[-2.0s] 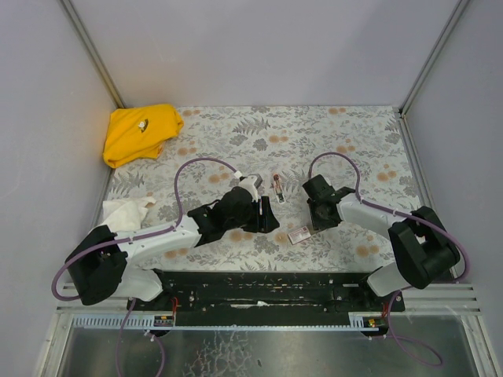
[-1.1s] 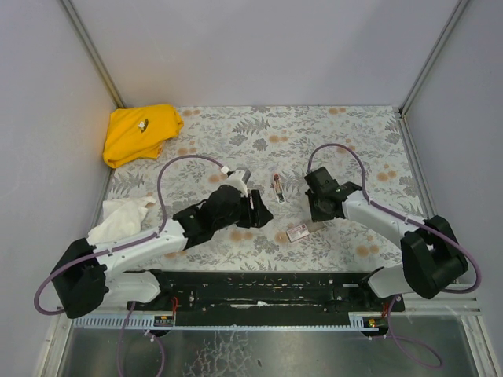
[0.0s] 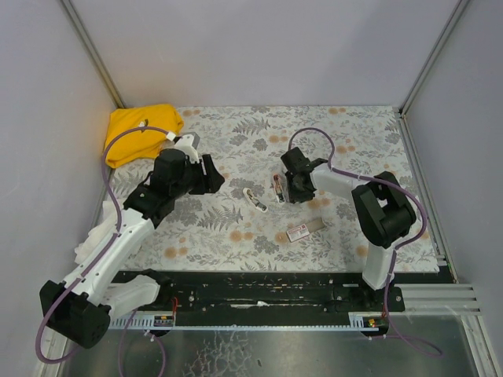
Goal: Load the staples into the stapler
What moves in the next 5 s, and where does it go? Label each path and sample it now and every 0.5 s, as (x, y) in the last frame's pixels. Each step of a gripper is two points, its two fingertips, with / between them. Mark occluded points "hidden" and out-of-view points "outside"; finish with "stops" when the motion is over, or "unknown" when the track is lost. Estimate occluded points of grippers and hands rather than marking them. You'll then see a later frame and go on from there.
robot's right gripper: (295, 202)/(301, 201) (295, 201)/(301, 200) (293, 203)/(298, 202) (290, 204)/(293, 203) (290, 202)/(292, 202) (288, 203)/(294, 201) (287, 203)/(293, 201) (288, 203)/(293, 201) (289, 202)/(292, 201) (287, 199)/(290, 198) (282, 192)/(285, 191)

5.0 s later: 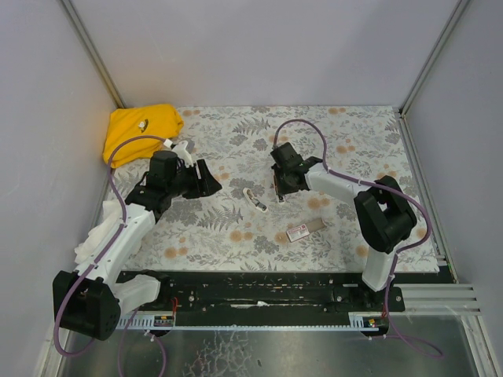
robot's left gripper: (208, 187)/(221, 185) (208, 187)/(220, 185) (207, 186)/(220, 184) (208, 186)/(220, 184) (208, 186)/(220, 184) (207, 186)/(219, 184) (207, 186)/(220, 184) (207, 186)/(219, 184) (207, 186)/(219, 184) (213, 187)/(225, 185) (235, 191)/(249, 188)
robot's right gripper: (281, 192)/(284, 191) (280, 195)/(283, 194) (280, 193)/(282, 192) (278, 192)/(281, 191) (278, 191)/(280, 190) (279, 191)/(281, 190) (279, 192)/(281, 191) (279, 192)/(281, 191) (278, 196)/(286, 194) (273, 195)/(289, 190) (271, 210)/(281, 210)

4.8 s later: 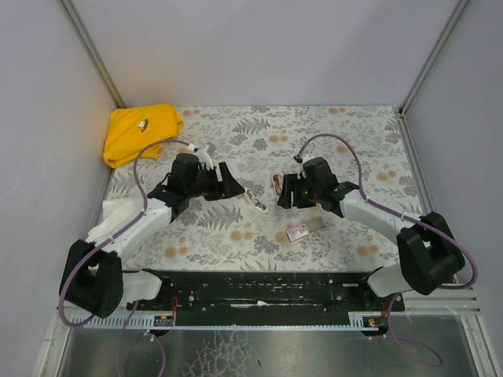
white mini stapler: (255, 200) (255, 200) (255, 200) (255, 200) (255, 200) (255, 200) hidden hidden hidden (268, 206) (274, 215)
robot's left gripper: (230, 191)/(244, 189) (238, 190)/(253, 187) (246, 193)/(261, 191) (253, 195)/(269, 197) (251, 189)/(268, 194) (256, 189)/(272, 197) (252, 197)/(268, 205) (254, 204)/(265, 210) (255, 206)/(261, 209) (261, 213)/(266, 216) (272, 221)/(277, 223)
robot's right gripper: (278, 203)/(293, 202) (265, 212)/(274, 213) (260, 208)/(267, 208) (261, 207)/(268, 208) (280, 213)/(296, 212) (283, 215)/(300, 213) (283, 215)/(300, 214) (284, 212)/(303, 210) (286, 210)/(306, 208) (278, 208)/(297, 213) (266, 208)/(281, 217)

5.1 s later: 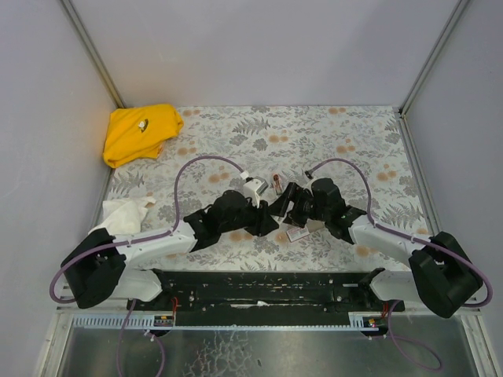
white mini stapler: (275, 218) (273, 216) hidden hidden (249, 218) (249, 218) (249, 218) hidden hidden hidden hidden
pink mini stapler: (278, 188) (278, 188) (278, 188) (278, 188) (278, 188) (277, 190) (271, 195) (272, 204) (276, 214) (280, 216) hidden
robot's left gripper: (273, 221)/(278, 224) (274, 222)/(279, 224) (252, 218)/(258, 220) (239, 221)/(257, 225) (255, 177)/(276, 180) (268, 175)/(280, 178) (270, 182)/(273, 183) (269, 194)/(272, 194) (267, 203)/(271, 203) (268, 210)/(272, 211) (270, 215)/(286, 219)
robot's right gripper: (265, 211)/(278, 218) (269, 209)/(278, 215) (283, 205)/(304, 211) (294, 215)/(317, 214) (302, 208)/(324, 208) (297, 210)/(316, 208) (299, 211)/(318, 211) (288, 210)/(304, 214) (282, 213)/(293, 216) (280, 216)/(288, 218) (280, 214)/(288, 216)

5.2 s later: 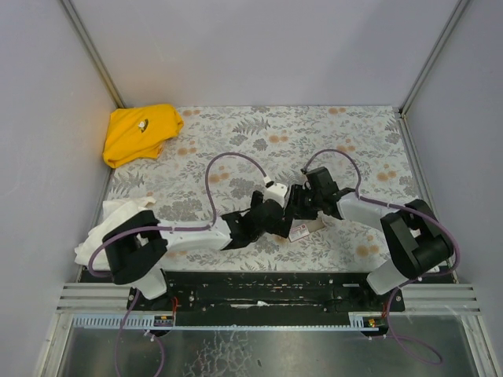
robot's left gripper: (267, 212)/(289, 221) (271, 205)/(287, 221) (277, 208)/(286, 220) (275, 213)/(283, 224) (276, 221)/(280, 225) (279, 224)/(283, 228) (285, 222)/(290, 226) (284, 223)/(288, 226) (282, 223)/(287, 225) (281, 222)/(286, 225) (269, 219)/(274, 221)
robot's right gripper: (283, 215)/(294, 217) (296, 209)/(312, 211) (301, 212)/(319, 214) (300, 214)/(318, 216) (299, 212)/(317, 216) (289, 213)/(306, 222) (280, 215)/(290, 222) (278, 214)/(290, 222) (284, 212)/(287, 214) (279, 209)/(294, 217) (290, 203)/(309, 209)

